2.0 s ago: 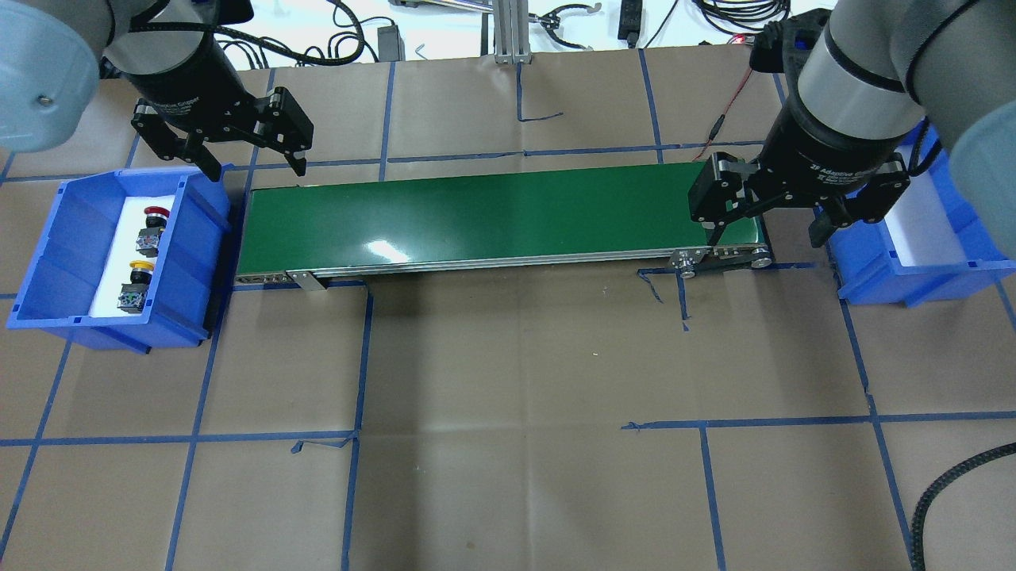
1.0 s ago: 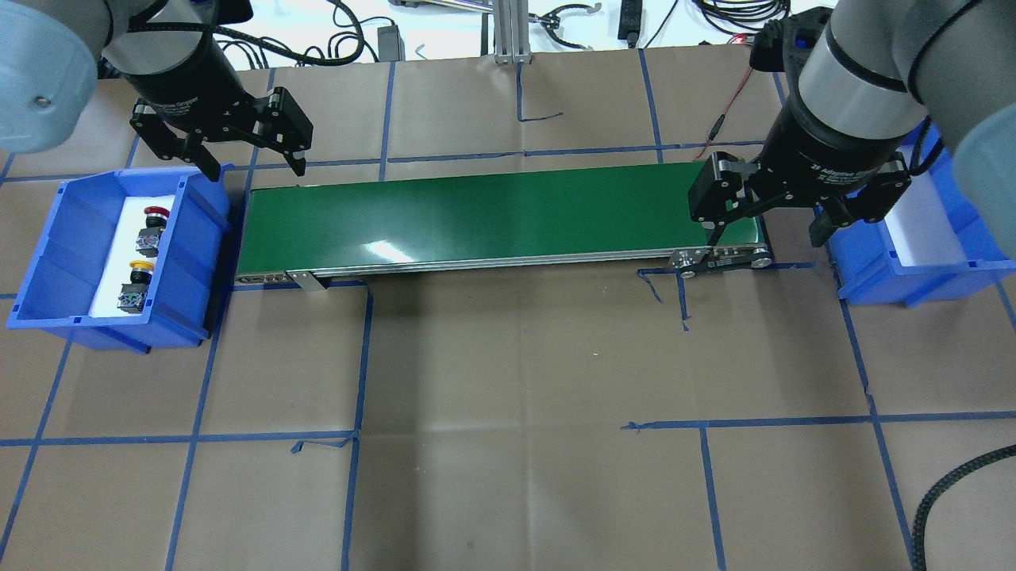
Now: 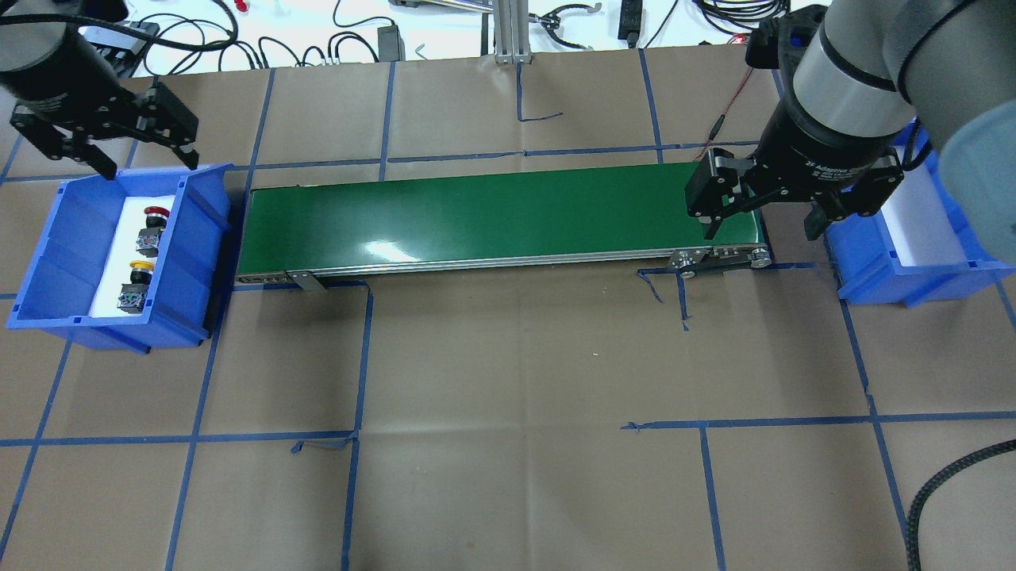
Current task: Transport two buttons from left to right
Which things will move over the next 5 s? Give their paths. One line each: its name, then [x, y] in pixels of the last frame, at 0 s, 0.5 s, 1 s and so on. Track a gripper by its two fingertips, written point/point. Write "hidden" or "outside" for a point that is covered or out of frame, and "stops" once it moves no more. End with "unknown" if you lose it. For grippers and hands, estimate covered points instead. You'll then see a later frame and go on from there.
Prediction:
yellow-capped push button: [137, 285] [137, 285] [137, 285] [137, 285] [137, 285] [137, 285] [137, 285] [134, 284] [121, 276] [70, 213] [86, 155]
robot's left gripper: [119, 173]/[195, 164] [3, 198]/[75, 190] [22, 214]/[85, 209] [63, 235]/[121, 231] [93, 259]/[148, 256] [109, 284]/[162, 280] [109, 294]/[161, 289] [122, 290]/[147, 287] [109, 274]/[134, 272] [50, 217]/[78, 214] [63, 142]/[93, 142]

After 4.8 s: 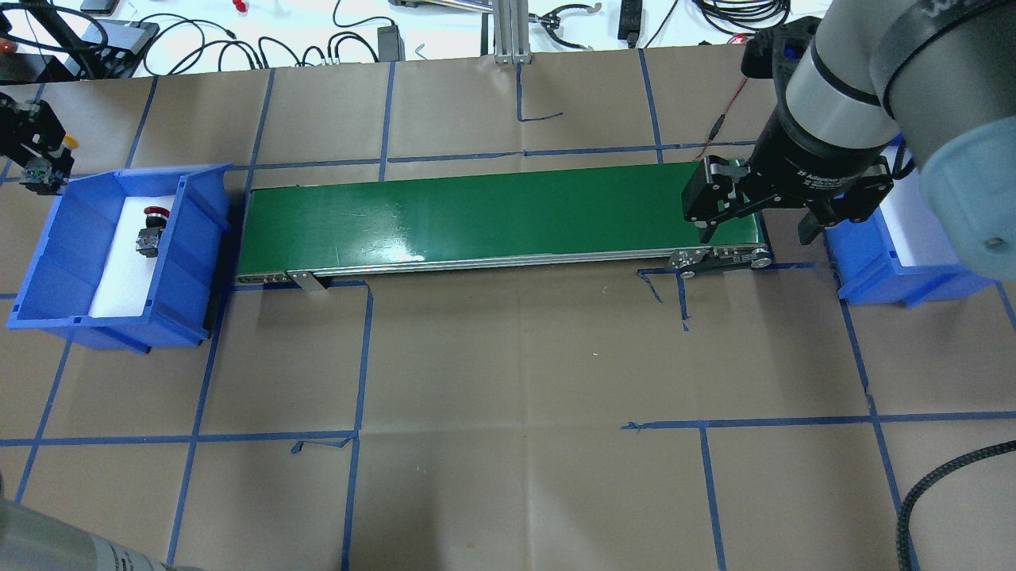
yellow-capped push button: [49, 165] [154, 136] [237, 169] [279, 204] [290, 216] [303, 222] [318, 225] [331, 224] [343, 222] [356, 221] [370, 220]
robot's left gripper: [39, 168]/[68, 166] [138, 129]/[167, 129] [233, 169]/[260, 168] [269, 205]/[295, 203] [281, 219]/[306, 216] [260, 205]/[313, 200] [206, 147]/[271, 142] [129, 137]/[196, 135] [64, 151]/[128, 151] [51, 166]/[109, 168] [90, 180]/[144, 183]

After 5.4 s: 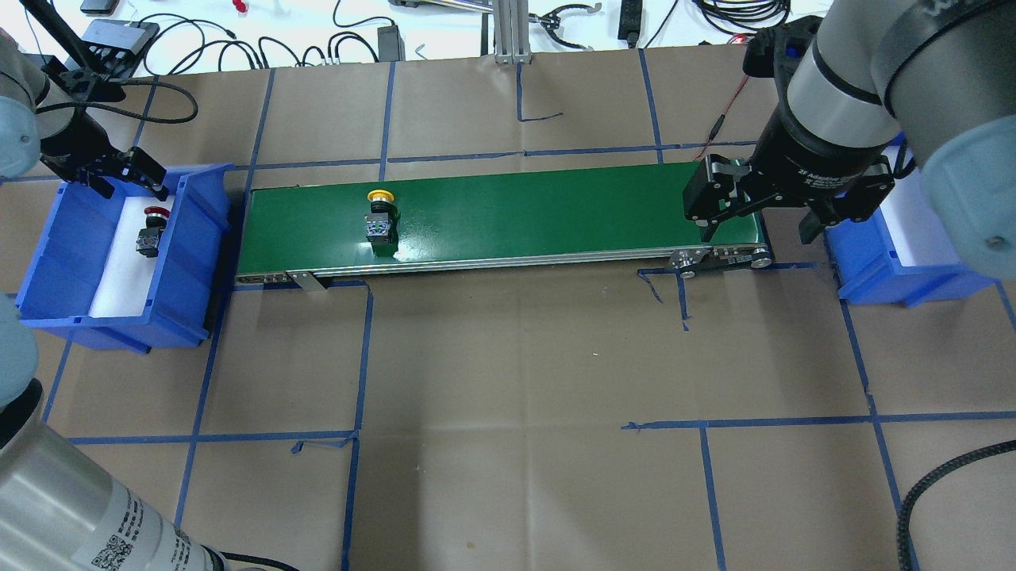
yellow-capped push button: [381, 219] [394, 217] [407, 216] [420, 215] [432, 214] [446, 213] [459, 212] [472, 212] [484, 211] [500, 210] [515, 209]
red-capped push button: [152, 232] [152, 232] [152, 232] [152, 231] [147, 225] [112, 202] [142, 193] [179, 186] [217, 179] [244, 194] [267, 213]
robot's left gripper: [111, 193]/[162, 195] [126, 208]/[175, 210] [132, 214]/[178, 215] [149, 216]/[166, 217] [143, 210]/[159, 210] [109, 188]/[127, 188] [59, 155]/[79, 155] [126, 141]/[147, 141] [215, 163]/[237, 161] [246, 190]/[266, 188] [260, 198]/[278, 197]
robot's right gripper: [707, 233]/[798, 235] [707, 233]/[798, 235] [707, 232]/[798, 235] [706, 233]/[797, 235] [705, 233]/[796, 235] [705, 233]/[796, 235] [705, 234]/[796, 236] [703, 248]/[793, 250] [697, 228]/[784, 230] [669, 201]/[744, 204] [645, 204]/[712, 208]

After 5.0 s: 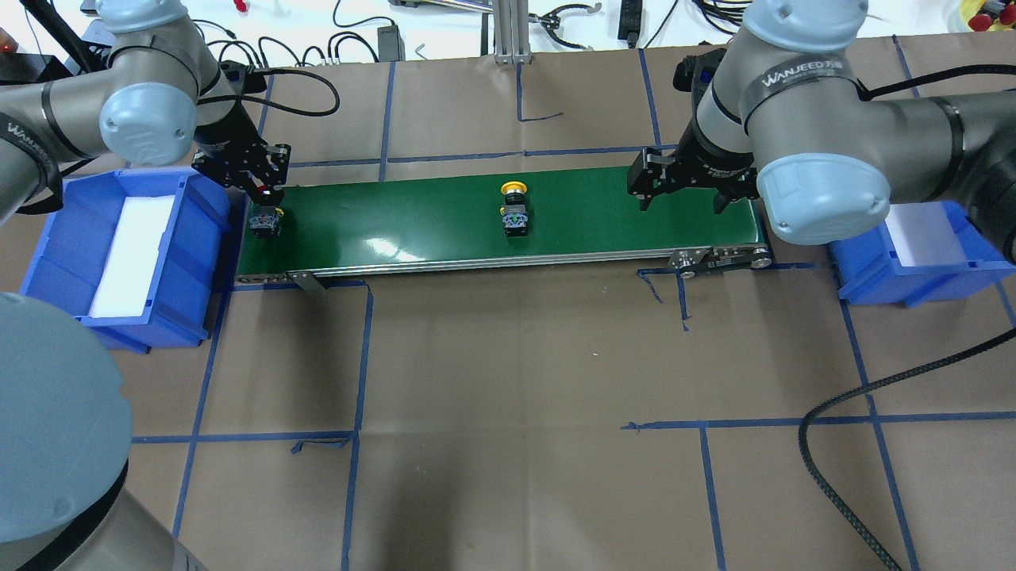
yellow-capped push button: [514, 209] [528, 208] [544, 207] [556, 206] [567, 205] [582, 204] [599, 204] [616, 203] [631, 201] [648, 196] [716, 154]
red-capped push button: [267, 213] [267, 213] [274, 220] [284, 223] [296, 222] [311, 222] [327, 221] [343, 220] [358, 220] [372, 220] [386, 220]
robot's left gripper: [259, 198]/[278, 196] [259, 197]/[278, 196] [262, 206]/[282, 205] [231, 187]/[284, 183] [184, 144]/[250, 140] [170, 119]/[249, 111] [226, 155]/[309, 150] [230, 183]/[310, 185] [227, 186]/[305, 186] [227, 178]/[305, 179] [226, 176]/[304, 177]
robot's right gripper: [646, 203]/[713, 207] [644, 205]/[709, 209] [648, 206]/[712, 210] [648, 210]/[712, 214] [646, 213]/[709, 216] [639, 198]/[700, 204] [622, 175]/[680, 184] [595, 185]/[651, 195] [606, 198]/[660, 205] [630, 211]/[656, 212] [663, 169]/[690, 168]

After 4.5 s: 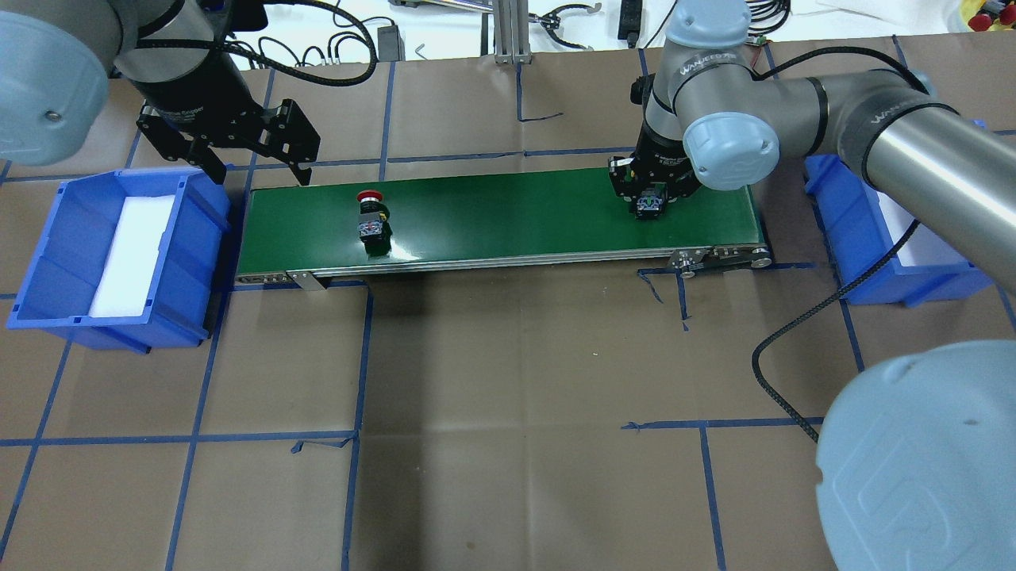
yellow-capped push button: [649, 195] [721, 150] [822, 120] [970, 127] [975, 156] [933, 204] [913, 224] [906, 233] stops
red-capped push button: [373, 220] [387, 220] [401, 218] [416, 216] [430, 215] [444, 214] [458, 213] [473, 211] [487, 210] [502, 209] [516, 208]
robot's right gripper: [633, 209]/[658, 210] [668, 165]/[696, 163] [772, 130]/[803, 129] [962, 146]/[993, 141] [958, 179]/[988, 173] [916, 223]/[942, 219] [899, 241]/[924, 238] [896, 248]/[920, 245] [890, 241]/[934, 236] [919, 199]/[983, 190] [910, 125]/[984, 117]

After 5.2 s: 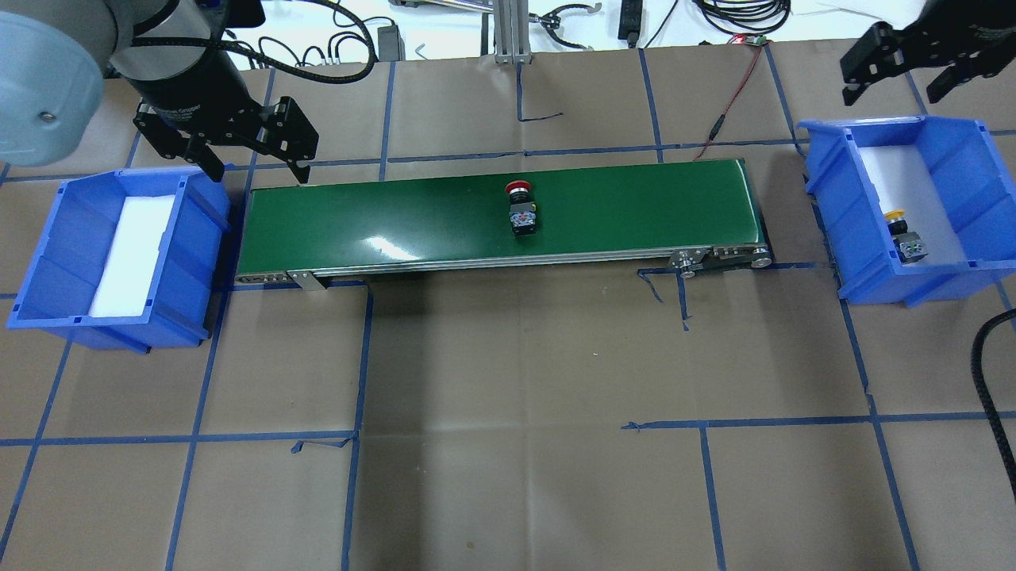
red-capped push button: [522, 208] [531, 207] [541, 206] [557, 205] [573, 205] [584, 204] [598, 202] [615, 200] [629, 198] [643, 195] [757, 163]
robot's left gripper: [224, 176]/[303, 176] [224, 176]/[303, 176] [225, 176]/[303, 177] [227, 179]/[305, 180] [233, 188]/[310, 188] [238, 198]/[314, 198] stops
robot's right gripper: [849, 99]/[926, 97] [709, 117]/[784, 115] [676, 140]/[747, 139] [656, 171]/[721, 170] [619, 176]/[680, 177] [592, 177]/[650, 177] [589, 186]/[646, 188] [591, 196]/[647, 199] [598, 207]/[645, 208] [628, 207]/[653, 207] [715, 167]/[744, 166]

